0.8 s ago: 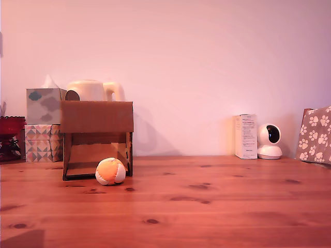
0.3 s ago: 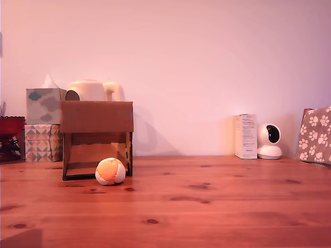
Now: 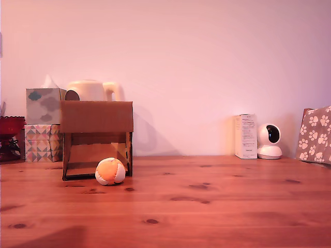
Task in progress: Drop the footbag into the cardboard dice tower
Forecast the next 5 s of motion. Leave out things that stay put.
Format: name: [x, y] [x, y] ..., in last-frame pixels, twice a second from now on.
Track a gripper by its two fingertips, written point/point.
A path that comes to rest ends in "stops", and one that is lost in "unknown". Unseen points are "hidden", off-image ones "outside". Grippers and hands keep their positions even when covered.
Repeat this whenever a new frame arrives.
orange and white footbag: [110, 172] [110, 172] [110, 172] [110, 172] [110, 172] [110, 172] [110, 172] [110, 172] [111, 169] [115, 128] [107, 77]
gripper: outside outside [11, 38]/[12, 38] [61, 119]/[61, 119] [88, 140]/[89, 139] [93, 151]/[124, 144] [98, 165]/[130, 161] [96, 173]/[127, 171] [109, 176]/[116, 175] [119, 122]/[125, 120] [110, 73]/[115, 72]

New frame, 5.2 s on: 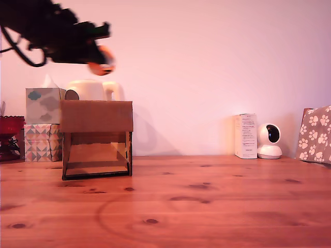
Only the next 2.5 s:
orange and white footbag: [101, 60] [100, 52] [101, 89] [100, 164] [104, 171] [104, 171]
gripper: [96, 61]/[101, 61] [99, 55]/[104, 55] [101, 89]/[106, 89] [91, 82]/[112, 78] [99, 39]/[100, 38] [77, 62]/[77, 62]

